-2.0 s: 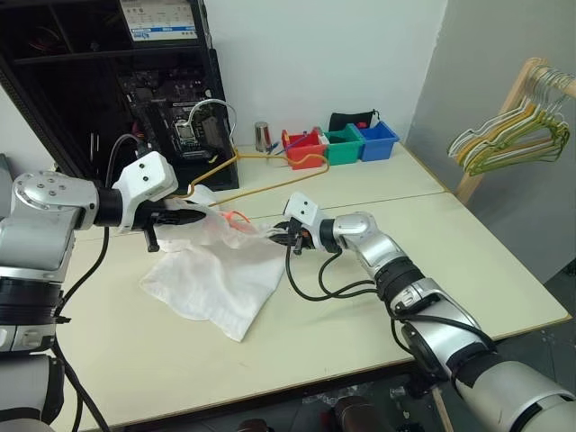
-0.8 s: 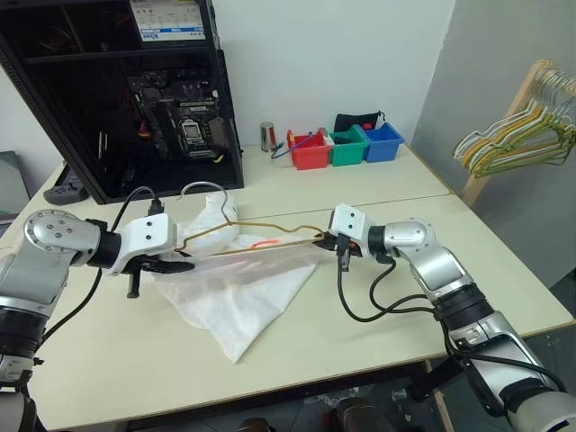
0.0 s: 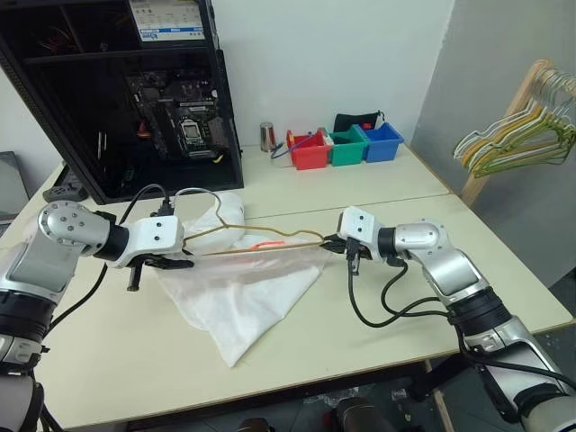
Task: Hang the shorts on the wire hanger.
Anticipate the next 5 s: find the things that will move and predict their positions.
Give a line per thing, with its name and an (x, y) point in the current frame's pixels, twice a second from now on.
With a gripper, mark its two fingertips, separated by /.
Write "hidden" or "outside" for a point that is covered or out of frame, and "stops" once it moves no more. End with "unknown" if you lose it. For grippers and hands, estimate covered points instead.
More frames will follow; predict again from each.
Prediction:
white shorts: (236, 276) (239, 279) (239, 280) (239, 280) (239, 281) (246, 283) (248, 284) (245, 286) (245, 285) (245, 283) (247, 279)
yellow wire hanger: (236, 235) (225, 237) (225, 247) (225, 246) (234, 244) (247, 244) (254, 247) (255, 247) (255, 248) (256, 246) (259, 237)
left gripper: (193, 263)/(193, 266) (173, 266)/(172, 270) (172, 271)/(171, 274) (169, 267)/(167, 271) (176, 257)/(174, 261) (205, 249)/(203, 254) (211, 249)/(210, 253) (213, 249)/(212, 253) (212, 249)/(210, 252) (212, 248)/(211, 252) (204, 224)/(203, 236)
right gripper: (323, 239)/(320, 246) (329, 241)/(327, 248) (327, 241)/(325, 248) (322, 241)/(320, 247) (317, 231)/(316, 238) (314, 231)/(312, 238) (328, 218)/(324, 252) (337, 236)/(329, 273) (305, 245)/(302, 277) (294, 249)/(294, 266) (296, 246)/(297, 253)

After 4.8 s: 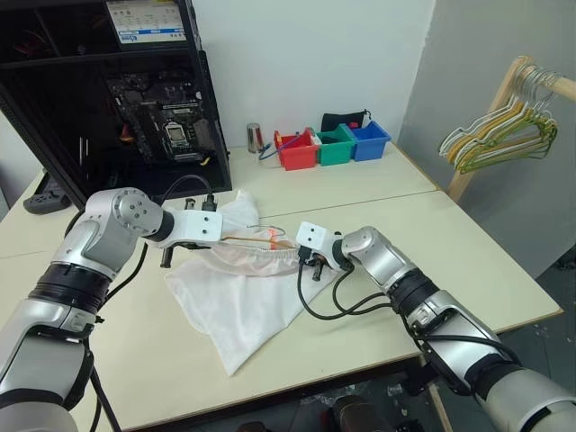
white shorts: (245, 282) (250, 276) (255, 270) (259, 267) (261, 265) (262, 265) (263, 264) (265, 264) (270, 264) (272, 261) (271, 258)
yellow wire hanger: (256, 242) (262, 229) (268, 215) (272, 208) (272, 207) (273, 209) (274, 211) (278, 218) (281, 226) (280, 232) (277, 235)
left gripper: (212, 244)/(212, 247) (192, 194)/(189, 220) (171, 145)/(167, 192) (176, 154)/(179, 198) (202, 166)/(209, 201) (208, 170)/(212, 192) (214, 174)/(215, 183) (227, 183)/(225, 188) (233, 191)/(230, 201) (212, 169)/(215, 188) (193, 148)/(204, 175)
right gripper: (293, 249)/(295, 257) (299, 240)/(301, 247) (305, 231)/(306, 238) (310, 225)/(311, 231) (312, 222)/(313, 228) (313, 224)/(314, 229) (314, 225)/(315, 231) (315, 225)/(315, 231) (314, 220)/(314, 226) (311, 212)/(311, 218) (309, 207)/(309, 213)

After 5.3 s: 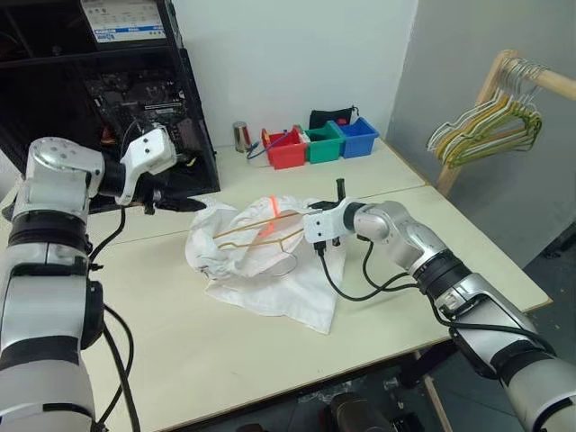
white shorts: (270, 257) (279, 255) (279, 256) (277, 256) (276, 255) (275, 255) (276, 256) (278, 256) (281, 256) stops
yellow wire hanger: (275, 234) (286, 225) (282, 226) (280, 226) (274, 221) (270, 217) (272, 215) (278, 217) (281, 217) (287, 215) (287, 214)
left gripper: (198, 177)/(207, 206) (180, 187)/(193, 216) (216, 222)/(218, 244) (222, 233)/(222, 243) (215, 224)/(216, 232) (211, 217)/(212, 225) (215, 212)/(216, 220) (212, 208)/(213, 223) (200, 216)/(202, 233) (225, 238)/(224, 255) (229, 235)/(228, 246)
right gripper: (308, 206)/(308, 212) (319, 206)/(319, 212) (315, 207)/(315, 213) (313, 206)/(313, 212) (312, 208)/(312, 214) (312, 209)/(312, 215) (317, 209)/(317, 216) (318, 211)/(318, 217) (320, 213)/(320, 219) stops

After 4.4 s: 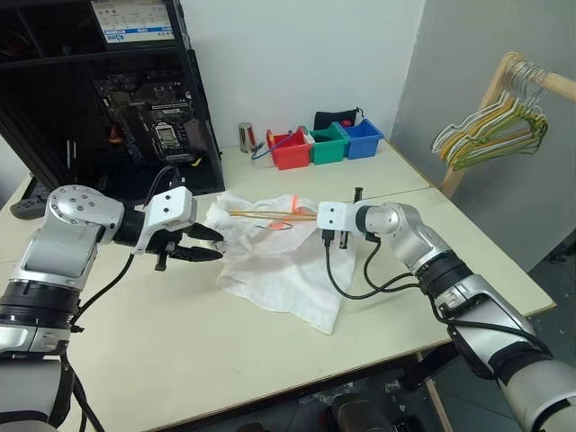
yellow wire hanger: (287, 215) (287, 214) (287, 213) (289, 212) (288, 213) (286, 214) (285, 212) (279, 208) (274, 211) (272, 213) (277, 211)
left gripper: (224, 239)/(223, 257) (228, 236)/(227, 248) (231, 233)/(231, 238) (231, 228)/(231, 238) (232, 225)/(232, 243) (234, 224)/(235, 247) (224, 216)/(226, 230) (213, 208)/(217, 216) (200, 206)/(203, 214) (192, 202)/(195, 210) (194, 194)/(196, 201)
right gripper: (323, 213)/(323, 220) (323, 212)/(323, 219) (323, 212)/(323, 218) (324, 212)/(324, 218) (323, 213)/(323, 220) (321, 214)/(321, 220) (324, 213)/(324, 219) (326, 212)/(325, 218) (328, 218)/(327, 225) (333, 222)/(331, 229) (343, 220)/(342, 226)

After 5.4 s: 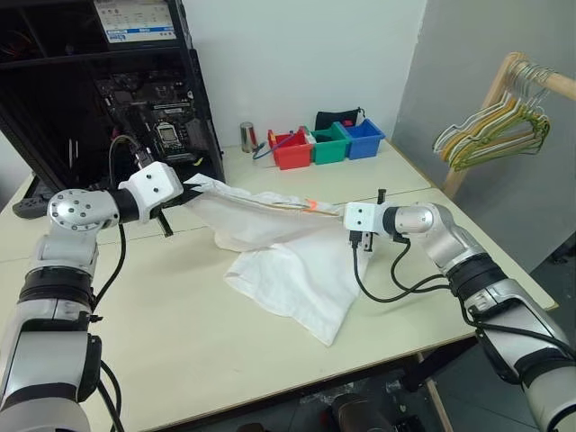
left gripper: (202, 185)/(203, 192) (215, 196)/(218, 203) (229, 201)/(232, 215) (193, 182)/(193, 202) (190, 175)/(195, 205) (224, 187)/(229, 223) (235, 194)/(239, 229) (233, 204)/(235, 221) (233, 209)/(234, 216) (237, 208)/(236, 215) (246, 202)/(239, 215)
right gripper: (347, 219)/(347, 225) (337, 215)/(337, 222) (332, 218)/(332, 224) (334, 222)/(334, 228) (333, 216)/(333, 223) (331, 211)/(331, 217) stops

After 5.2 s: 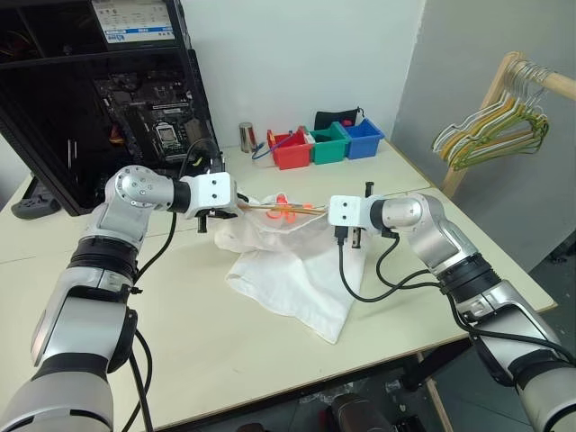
white shorts: (293, 258) (294, 262) (312, 270) (336, 279) (360, 288) (464, 274) (522, 257) (549, 252) (545, 260) (546, 262) (543, 257)
yellow wire hanger: (284, 208) (289, 215) (331, 226) (384, 235) (437, 245) (560, 234) hidden hidden hidden hidden hidden
left gripper: (249, 200)/(240, 215) (232, 177)/(238, 218) (257, 186)/(267, 226) (296, 193)/(307, 233) (334, 201)/(348, 239) (400, 190)/(412, 239) (451, 182)/(469, 239) (466, 177)/(484, 236) (494, 160)/(513, 224) (495, 155)/(513, 218) (491, 150)/(508, 212)
right gripper: (333, 209)/(333, 215) (338, 217)/(338, 223) (368, 242)/(366, 248) (403, 268)/(400, 274) (438, 294)/(434, 301) (545, 282)/(541, 288) outside outside outside outside outside

